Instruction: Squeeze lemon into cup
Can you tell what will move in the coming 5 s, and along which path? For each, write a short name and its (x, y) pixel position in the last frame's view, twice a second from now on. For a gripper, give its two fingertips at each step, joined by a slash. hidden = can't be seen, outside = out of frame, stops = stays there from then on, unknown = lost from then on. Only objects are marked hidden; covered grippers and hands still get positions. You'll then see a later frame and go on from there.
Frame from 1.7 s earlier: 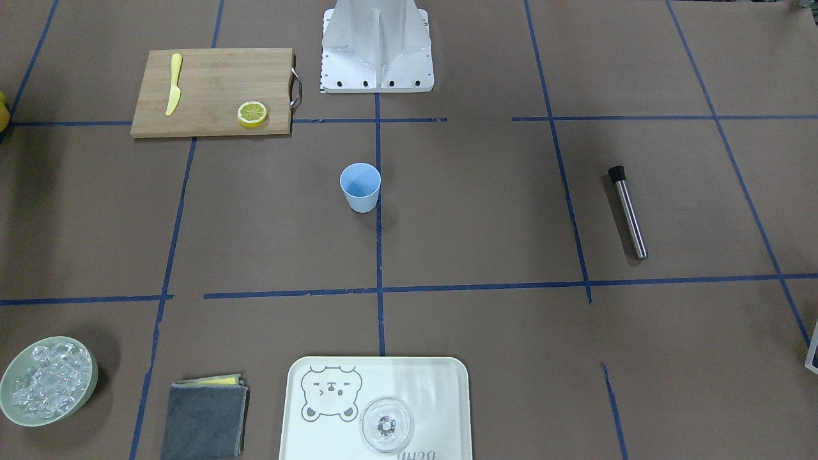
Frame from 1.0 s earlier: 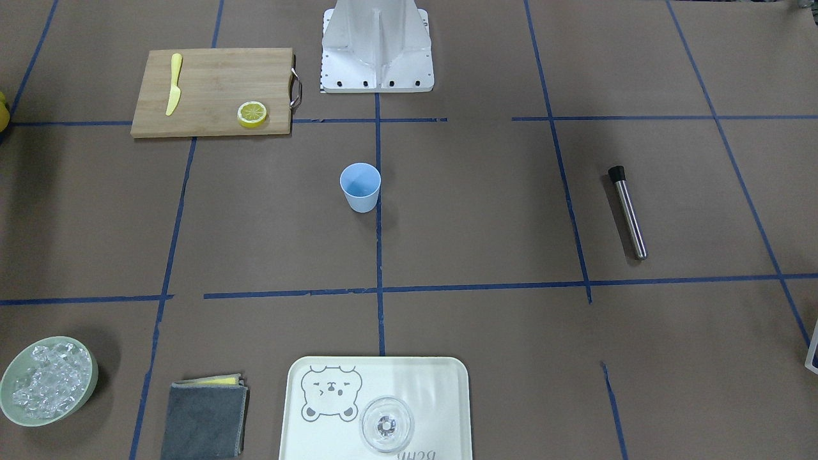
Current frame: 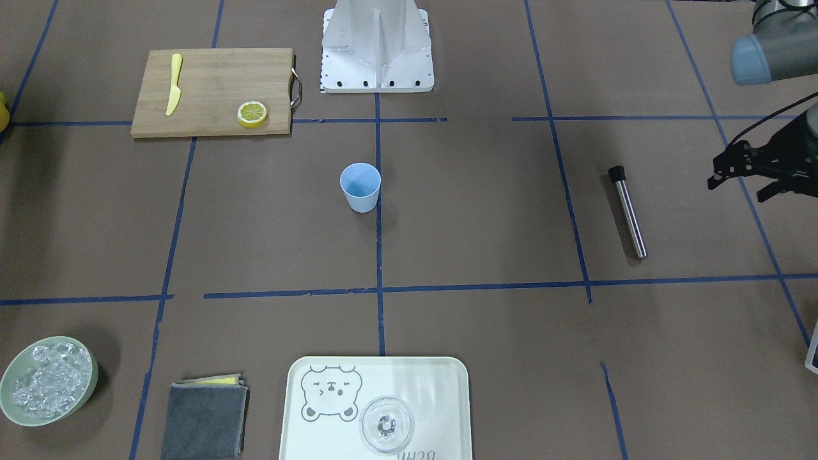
lemon slice: (253, 111) (253, 111) (253, 111) (253, 111) (253, 111) (253, 111) (253, 111) (253, 111) (253, 111) (251, 111) (287, 115)
robot's left gripper: (762, 199)/(714, 186) (708, 201)/(664, 192) (707, 202)/(663, 194) (701, 208)/(657, 197) (700, 209)/(656, 199) (701, 209)/(656, 198) (701, 208)/(657, 198) (702, 207)/(657, 196) stops
robot's right gripper: outside outside (19, 183)/outside (150, 151)/(106, 157) (234, 123)/(194, 126) (254, 111)/(215, 114) (266, 108)/(227, 110) (271, 109)/(231, 110) (269, 112)/(230, 113) (264, 115)/(237, 115) (258, 115)/(242, 116)

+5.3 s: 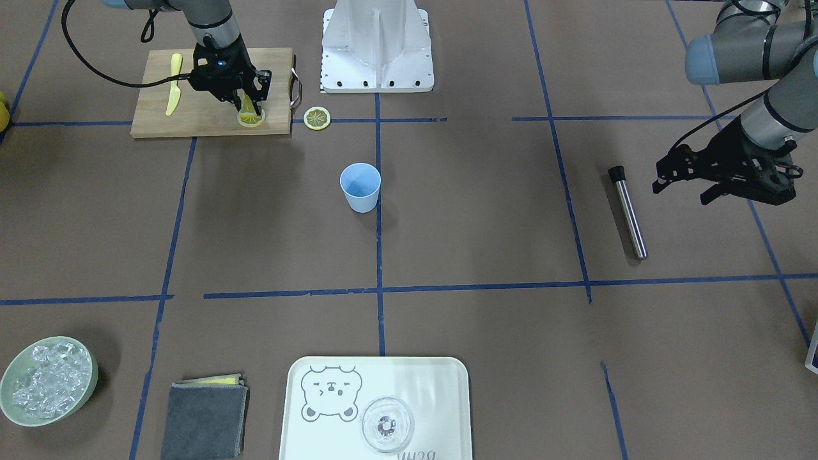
lemon slice: (248, 109) (243, 100) (263, 91) (288, 95) (314, 113) (341, 132) (353, 149) (355, 165) (358, 181) (359, 189) (359, 189)
robot's left gripper: (699, 202)/(654, 191) (698, 201)/(654, 190) (698, 200)/(654, 190) (699, 201)/(655, 191) (700, 201)/(655, 191) (700, 201)/(655, 191) (700, 201)/(655, 191) (700, 202)/(655, 192) (700, 202)/(655, 192) (705, 210)/(660, 206) (681, 228)/(638, 230)
robot's right gripper: (258, 113)/(242, 114) (256, 110)/(241, 111) (275, 100)/(259, 100) (292, 99)/(275, 100) (307, 111)/(288, 112) (351, 140)/(330, 141) (379, 169)/(355, 169) (380, 179)/(354, 178) (381, 175)/(344, 175) (332, 165)/(287, 164) (219, 179)/(170, 178)

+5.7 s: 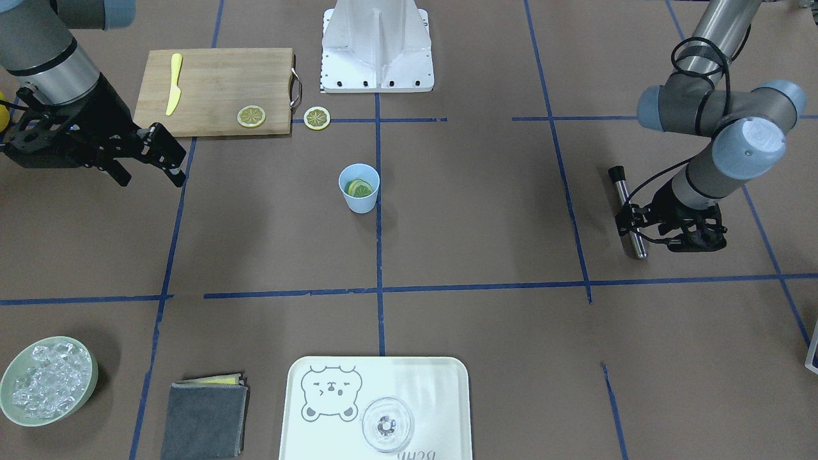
steel muddler with black tip: (628, 212) (628, 211) (588, 196) (542, 179) (494, 165) (441, 158) (388, 151) (366, 161) (355, 175) stops
robot's left gripper: (654, 233)/(617, 233) (637, 233)/(620, 233) (620, 225)/(607, 224) (579, 211)/(564, 208) (477, 176)/(461, 170) (387, 145)/(371, 135) (378, 150)/(361, 142) (365, 172)/(348, 165) (357, 179)/(341, 173) stops
robot's right gripper: (180, 184)/(129, 183) (179, 183)/(129, 183) (179, 183)/(129, 183) (169, 186)/(118, 185) (144, 192)/(92, 188) (122, 198)/(71, 193) stops

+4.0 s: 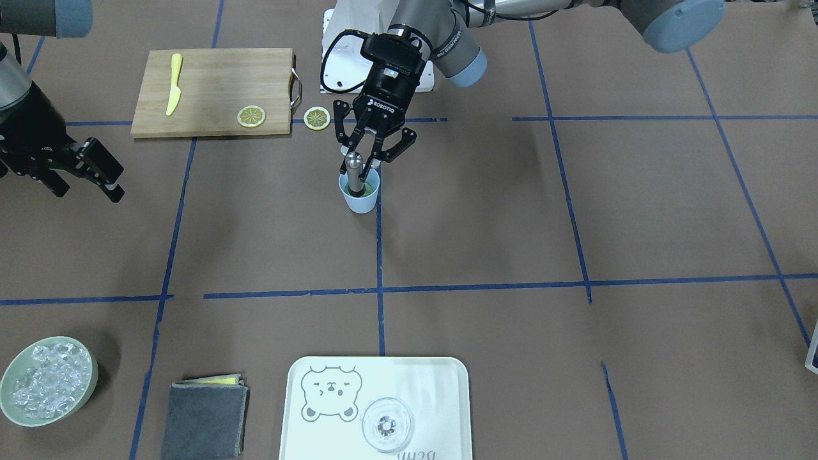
steel muddler with black tip: (355, 175) (356, 175) (358, 175) (357, 176) (357, 177) (353, 156) (364, 130) (425, 152) (519, 187) (612, 223) (630, 210)
robot's left gripper: (358, 180)/(341, 173) (359, 176)/(343, 169) (360, 177)/(345, 171) (359, 183)/(344, 177) (358, 186)/(343, 180) (350, 163)/(334, 156) (358, 120)/(340, 112) (433, 157)/(414, 151) (526, 215)/(508, 209) (625, 239)/(609, 234) (639, 219)/(626, 217)

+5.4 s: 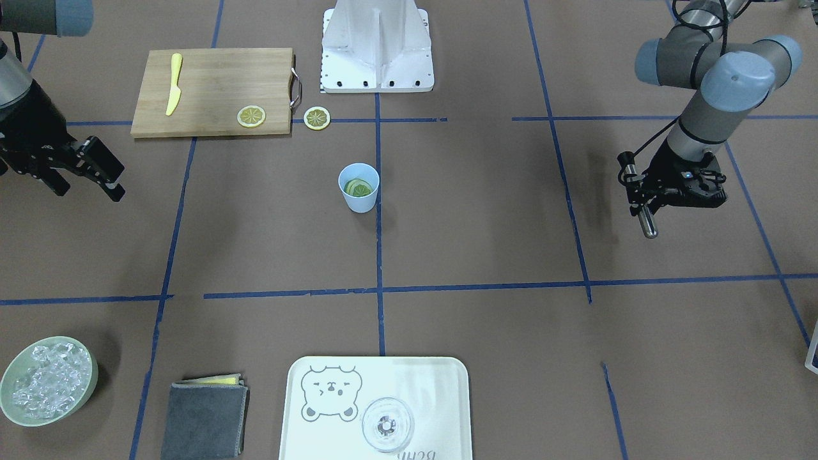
steel muddler with black tip: (638, 195) (641, 211) (642, 223) (639, 227) stops
robot's left gripper: (647, 221)/(634, 221) (651, 239)/(637, 240) (651, 246)/(638, 246) (651, 247)/(637, 248) (659, 246)/(629, 248) (702, 245)/(654, 241) (817, 227)/(763, 214) outside outside outside outside
robot's right gripper: (119, 197)/(68, 192) (119, 197)/(68, 192) (119, 197)/(68, 192) (119, 197)/(68, 192) (119, 197)/(68, 192) (119, 197)/(67, 192) (95, 196)/(41, 192) (22, 191)/outside outside outside outside

